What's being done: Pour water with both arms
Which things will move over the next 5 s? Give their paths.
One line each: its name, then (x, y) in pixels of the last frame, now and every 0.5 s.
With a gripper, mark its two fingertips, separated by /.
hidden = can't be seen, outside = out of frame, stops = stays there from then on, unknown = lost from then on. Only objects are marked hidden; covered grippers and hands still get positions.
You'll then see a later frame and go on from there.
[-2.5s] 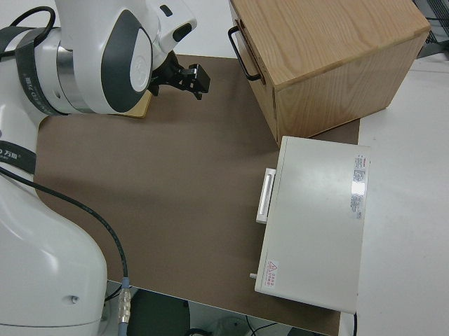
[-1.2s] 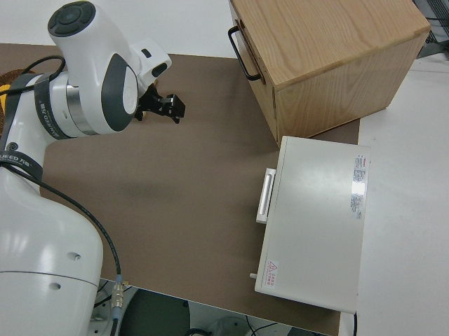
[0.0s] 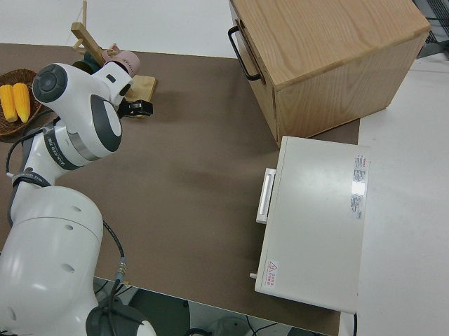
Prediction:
pink mug: (122, 64) (122, 64) (122, 64) (122, 63) (122, 63) (122, 62) (125, 61) (130, 61) (136, 61) (144, 60) (151, 59)
right gripper: (110, 114)/(140, 116) (109, 99)/(137, 102) (108, 85)/(134, 88) (108, 74)/(131, 78) (110, 73)/(127, 75) (113, 71)/(124, 73) (118, 70)/(126, 72) (123, 70)/(131, 72) (130, 69)/(137, 71) (137, 68)/(145, 70) (144, 66)/(152, 68)

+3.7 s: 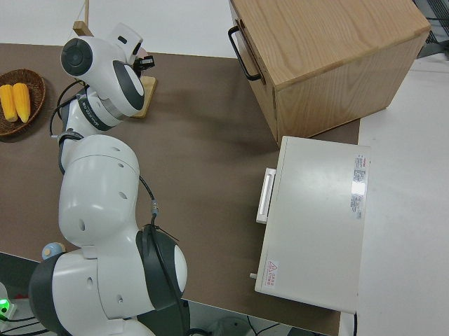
pink mug: (133, 61) (140, 60) (147, 59) (154, 61) (159, 91) (165, 121) (111, 146) (77, 157) (55, 161) (54, 159) (52, 157)
right gripper: (126, 70)/(133, 71) (133, 69)/(141, 70) (140, 67)/(148, 69) (148, 68)/(155, 70) (154, 94)/(162, 96) (160, 121)/(168, 122) (107, 146)/(114, 150) (73, 157)/(79, 161) (49, 160)/(55, 165) (44, 153)/(54, 163) (38, 145)/(52, 160)

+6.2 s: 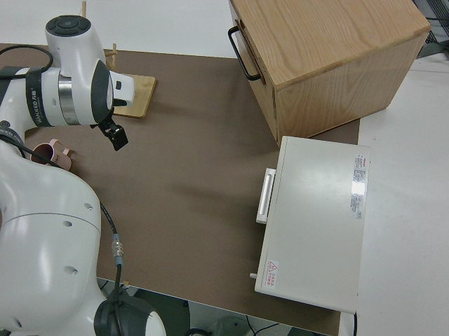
right gripper: (92, 127)/(116, 149) (128, 124)/(159, 139) (164, 121)/(201, 129) (169, 122)/(210, 127) (169, 122)/(211, 127) (167, 122)/(210, 126) stops

